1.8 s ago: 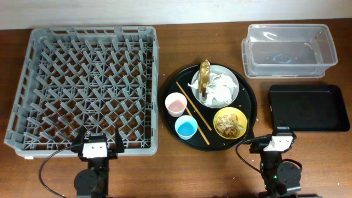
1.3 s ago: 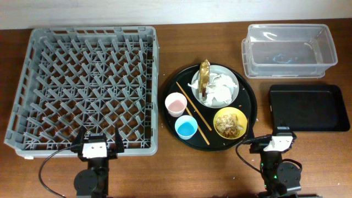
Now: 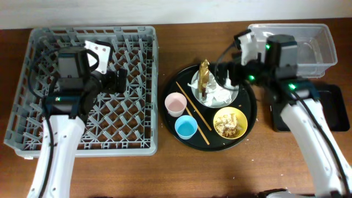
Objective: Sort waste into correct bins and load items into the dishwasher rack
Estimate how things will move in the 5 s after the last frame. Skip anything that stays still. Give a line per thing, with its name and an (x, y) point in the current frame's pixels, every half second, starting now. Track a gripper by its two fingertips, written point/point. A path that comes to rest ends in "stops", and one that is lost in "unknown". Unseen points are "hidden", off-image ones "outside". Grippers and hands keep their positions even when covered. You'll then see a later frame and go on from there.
gold wrapper: (204, 79) (204, 80) (220, 76) (268, 48) hidden hidden (269, 48) stops
crumpled white napkin: (215, 89) (215, 89) (231, 85) (282, 57) hidden hidden (285, 58) stops
yellow bowl: (230, 123) (230, 123) (230, 123) (230, 123) (236, 122) (264, 115) (307, 106) (302, 90) (308, 84) (267, 105) (229, 125)
food scraps: (228, 125) (228, 125) (228, 125) (228, 125) (234, 124) (263, 117) (308, 110) (305, 101) (300, 112) stops
robot's right gripper: (207, 65)/(229, 56) (200, 76)/(223, 82) (223, 58)/(223, 58) (274, 23)/(296, 38) (223, 105)/(241, 107) (215, 125)/(215, 125) (294, 95)/(294, 95) (302, 85)/(302, 85) (316, 79)/(316, 79) (253, 91)/(253, 91) (209, 121)/(227, 121)

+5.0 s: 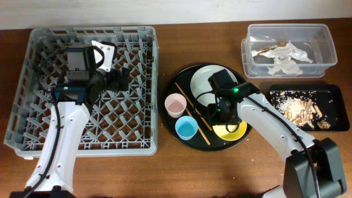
blue cup: (186, 127) (186, 127) (182, 126) (171, 76) (157, 88) (144, 104) (135, 118) (138, 120) stops
pink cup: (175, 105) (175, 105) (175, 105) (175, 105) (175, 105) (175, 105) (175, 105) (175, 105) (180, 78) (162, 62) (143, 61)
robot's left gripper: (100, 68)/(128, 73) (109, 72)/(135, 78) (113, 75)/(139, 76) (138, 72)/(137, 78) (157, 76)/(155, 83) (127, 77)/(141, 77) (126, 113)/(145, 115) (127, 68)/(154, 70) (133, 64)/(156, 61) (151, 58)/(152, 63) (149, 58)/(152, 62)
robot's right gripper: (211, 121)/(224, 121) (188, 123)/(202, 120) (192, 125)/(192, 125) (183, 67)/(183, 67) (161, 74)/(161, 74) (199, 66)/(211, 66) (203, 75)/(220, 77) (182, 100)/(191, 100) (186, 86)/(186, 86) (171, 57)/(171, 57) (166, 58)/(173, 56)

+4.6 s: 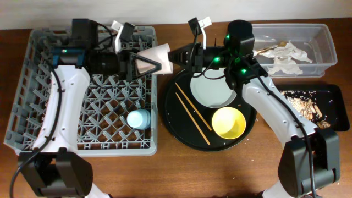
yellow bowl: (228, 123) (228, 123) (228, 123) (228, 123) (228, 124) (226, 126) (203, 105) (147, 53) (129, 39) (135, 47) (142, 56)
pink cup: (155, 60) (139, 61) hidden (141, 92) stops
robot's left gripper: (160, 60)/(160, 66) (131, 64)/(145, 66) (128, 89)/(145, 91) (129, 75)/(151, 77) (135, 65)/(160, 68) (204, 112)/(221, 122) (199, 73)/(199, 73) (101, 25)/(101, 25) (121, 38)/(121, 38) (146, 44)/(164, 53) (190, 70)/(202, 74)
robot's right gripper: (165, 56)/(165, 56) (183, 63)/(194, 67) (193, 82)/(211, 85) (200, 86)/(217, 88) (233, 107)/(255, 111) (267, 97)/(285, 110) (266, 97)/(287, 111) (267, 95)/(289, 109) (268, 97)/(290, 111) stops

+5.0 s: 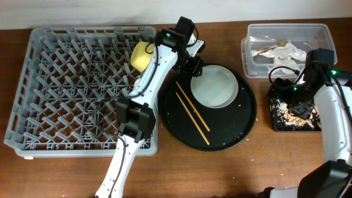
grey plate: (215, 86) (208, 71) (169, 42) (112, 33) (115, 46) (113, 48) stops
wooden chopstick: (193, 106) (193, 106) (193, 106) (193, 106) (193, 106) (193, 106) (193, 106) (195, 105) (188, 63) (113, 80) (120, 91)
wooden chopstick: (193, 118) (193, 118) (193, 118) (193, 118) (193, 118) (193, 118) (194, 117) (194, 117) (207, 108) (203, 111) (203, 111)
robot's left gripper: (190, 70)/(202, 74) (199, 78)/(199, 78) (115, 24)/(115, 24) (81, 25)/(81, 25) (89, 36)/(112, 41) (170, 72)/(192, 78) (185, 97)/(199, 95) (191, 95)/(192, 95) (192, 40)/(192, 40) (117, 60)/(117, 60) (139, 58)/(164, 60)

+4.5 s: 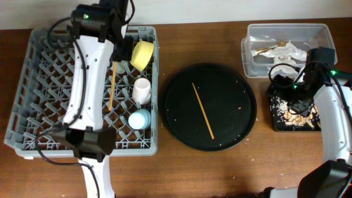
wooden chopstick: (113, 80) (120, 91) (124, 98) stops
wooden chopstick: (203, 111) (203, 111) (202, 111) (189, 106) (126, 86) (120, 87) stops
robot's left gripper: (117, 60)/(117, 60) (139, 58)/(164, 60) (196, 106)/(213, 111) (201, 102)/(201, 102) (108, 58)/(112, 58) (100, 48)/(136, 53) (97, 116)/(128, 111) (86, 127)/(117, 127) stops
robot's right gripper: (267, 93)/(291, 107) (267, 92)/(291, 107) (267, 92)/(291, 107) (267, 92)/(291, 107) (268, 91)/(291, 106) (267, 92)/(291, 106) (267, 92)/(290, 106) (267, 91)/(291, 106) (267, 91)/(290, 106) (251, 112)/(281, 108) (237, 125)/(265, 117)

